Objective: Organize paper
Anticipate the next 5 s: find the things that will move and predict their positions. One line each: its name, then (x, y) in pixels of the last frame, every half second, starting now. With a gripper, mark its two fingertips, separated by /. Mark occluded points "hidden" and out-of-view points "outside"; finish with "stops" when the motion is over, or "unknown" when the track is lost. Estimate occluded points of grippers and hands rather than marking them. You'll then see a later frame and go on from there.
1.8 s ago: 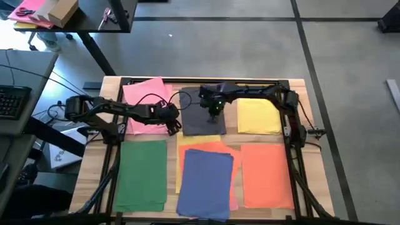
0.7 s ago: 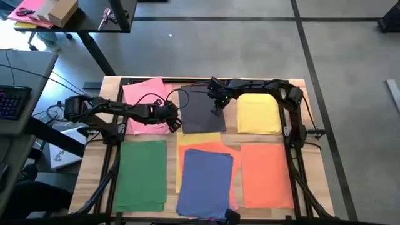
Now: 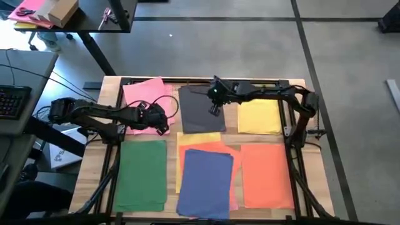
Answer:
pink paper sheet: (147, 105) (147, 105) (147, 105) (147, 105) (150, 108) (152, 112) stops
left gripper: (168, 124)/(165, 128) (163, 128)/(161, 132) (169, 123)/(166, 129) (175, 119)/(172, 124) (176, 128)/(174, 130) (174, 135)/(172, 138) (167, 137)/(164, 140) (159, 139)/(157, 141) (154, 139)/(151, 141) (154, 137)/(151, 140) (154, 135)/(150, 138)
right gripper: (210, 110)/(216, 114) (212, 122)/(217, 125) (213, 127)/(219, 130) stops

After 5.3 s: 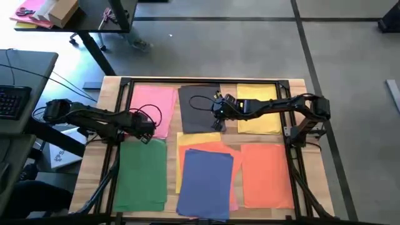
left gripper: (154, 134)/(149, 137) (167, 127)/(163, 133) (178, 116)/(173, 124) (179, 113)/(174, 121) (174, 106)/(172, 113) (170, 100)/(171, 104) (170, 103)/(173, 108) (174, 123)/(175, 130) (173, 124)/(173, 131) (175, 137)/(174, 144) (176, 150)/(176, 156)
right gripper: (212, 126)/(217, 129) (212, 126)/(217, 129) (212, 126)/(217, 129) (215, 121)/(220, 124) (229, 95)/(232, 100) (243, 70)/(244, 77) (236, 71)/(236, 76) (221, 109)/(223, 114) (216, 113)/(216, 117) (214, 130)/(214, 138) (211, 147)/(212, 158)

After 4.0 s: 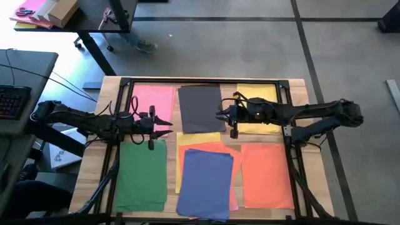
left gripper: (173, 124)/(173, 131) (175, 137)/(174, 144) (176, 150)/(176, 156) (180, 152)/(180, 158) (182, 151)/(183, 157) (182, 150)/(183, 157) (184, 142)/(184, 149) (185, 129)/(186, 135) (184, 127)/(185, 134) (183, 135)/(185, 141) (185, 138)/(185, 144)
right gripper: (216, 113)/(216, 117) (214, 130)/(214, 138) (211, 147)/(212, 158) (219, 147)/(219, 158) (219, 145)/(218, 155) (215, 140)/(214, 150) (211, 131)/(209, 140) (208, 126)/(206, 135) (208, 126)/(206, 135) (210, 133)/(209, 142) (212, 136)/(212, 144)

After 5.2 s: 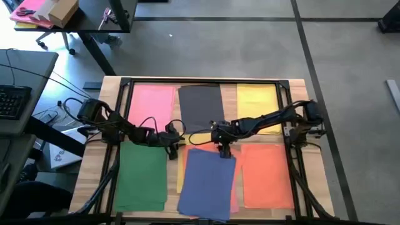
yellow paper sheet: (201, 162) (201, 162) (201, 162) (202, 163) (203, 163) (203, 163) (201, 164) (199, 164) (196, 161) (196, 158) (190, 145)
left gripper: (185, 139)/(186, 145) (185, 139)/(186, 145) (185, 139)/(186, 145) (184, 139)/(185, 143) (184, 139)/(184, 142) (183, 138)/(183, 140) (180, 140)/(180, 142) (180, 140)/(180, 142) (184, 137)/(184, 139) (183, 136)/(183, 138) (176, 122)/(178, 126)
right gripper: (212, 137)/(212, 145) (217, 140)/(217, 144) (219, 138)/(219, 142) (216, 138)/(216, 144) (213, 139)/(213, 145) (211, 139)/(211, 146) (210, 138)/(210, 146) (207, 137)/(207, 143) (202, 136)/(202, 139) (201, 133)/(201, 135) (199, 124)/(199, 127)

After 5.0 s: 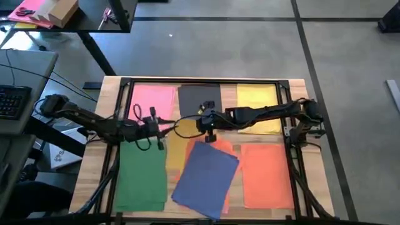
yellow paper sheet: (190, 145) (221, 119) (246, 116) (256, 110) (257, 108) (259, 112) stops
left gripper: (176, 122)/(178, 126) (174, 119)/(176, 127) (174, 119)/(176, 126) (175, 116)/(177, 124) (175, 116)/(177, 124) (174, 119)/(176, 126) (176, 131)/(177, 139) (182, 156)/(181, 165) (185, 176)/(183, 185) (183, 183)/(180, 191) (181, 182)/(179, 190)
right gripper: (199, 124)/(199, 127) (223, 104)/(224, 106) (243, 100)/(244, 101) (240, 100)/(241, 101) (242, 98)/(243, 99) (243, 100)/(245, 102) (241, 101)/(244, 106) (236, 122)/(237, 129) (232, 155)/(233, 163) (225, 155)/(229, 161) (220, 148)/(223, 151)

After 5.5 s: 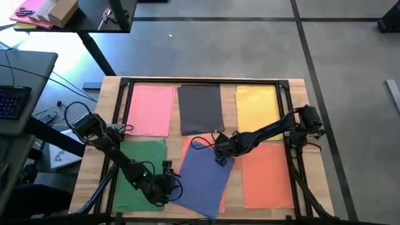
blue paper stack: (202, 179) (212, 175) (219, 179) (217, 181) stops
orange paper sheet: (207, 170) (217, 166) (247, 175) (269, 177) (272, 177) (270, 176) (268, 176) (265, 178) stops
second orange paper sheet: (204, 169) (215, 164) (216, 167) (214, 168) stops
left gripper: (180, 176)/(177, 186) (183, 176)/(182, 186) (195, 178)/(194, 188) (194, 179)/(193, 189) (192, 179)/(191, 190) (191, 179)/(191, 190) (191, 179)/(191, 190) (191, 178)/(190, 189) (187, 176)/(186, 186) (181, 178)/(179, 187) (184, 179)/(182, 188)
right gripper: (220, 150)/(222, 152) (229, 147)/(231, 149) (243, 157)/(245, 159) (257, 164)/(259, 166) (258, 164)/(260, 166) (256, 159)/(258, 161) (256, 158)/(258, 160) (253, 159)/(256, 162) (243, 154)/(248, 160) (220, 140)/(225, 147) (209, 143)/(215, 148)

